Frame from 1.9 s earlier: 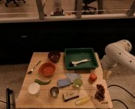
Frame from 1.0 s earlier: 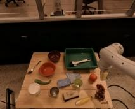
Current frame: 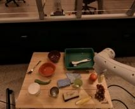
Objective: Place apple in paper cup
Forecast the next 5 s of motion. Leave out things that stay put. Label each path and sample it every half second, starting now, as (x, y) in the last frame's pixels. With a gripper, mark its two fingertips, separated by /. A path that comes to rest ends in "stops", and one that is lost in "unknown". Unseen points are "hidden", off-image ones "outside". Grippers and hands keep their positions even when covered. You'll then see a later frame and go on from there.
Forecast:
robot's right gripper: (99, 82)/(93, 68) (100, 82)/(93, 69) (101, 82)/(93, 69) (101, 83)/(93, 71) (100, 83)/(92, 71) (100, 82)/(91, 71) (100, 83)/(92, 71) (100, 83)/(91, 72) (98, 82)/(89, 71) (96, 79)/(92, 75) (95, 77)/(94, 76)

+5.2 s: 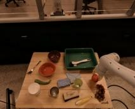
red apple: (95, 78) (93, 77) (90, 75) (87, 74) (84, 73) (81, 72) (78, 71) (75, 73) (72, 75) (69, 76) (66, 78)
robot's right gripper: (95, 76)/(94, 75) (93, 73)/(92, 72) (89, 69)/(88, 69) (84, 66)/(83, 65) (82, 67)/(81, 66) (79, 68)/(78, 67) (75, 69)/(74, 69) (71, 71)/(70, 71) (66, 73)/(65, 73) (62, 75)/(61, 74) (58, 76)/(57, 76)

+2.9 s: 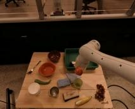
red apple: (79, 71) (76, 73) (73, 74) (70, 76) (67, 78) (64, 79) (61, 81) (58, 83) (55, 84) (52, 86) (49, 88)
robot's right gripper: (77, 69)/(76, 68) (73, 71)/(72, 70) (68, 73)/(67, 72) (63, 74)/(62, 74) (59, 76)/(58, 76) (54, 77)/(53, 77) (50, 79)/(49, 78) (48, 81)/(47, 80) (47, 82)/(46, 82) (46, 84)/(45, 84) (46, 86)/(45, 86)

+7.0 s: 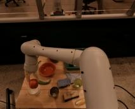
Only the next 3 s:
red apple: (33, 84) (32, 84) (33, 86) (34, 88) stops
robot's right gripper: (30, 83)/(28, 83) (34, 85)/(21, 84) (37, 85)/(18, 85) stops

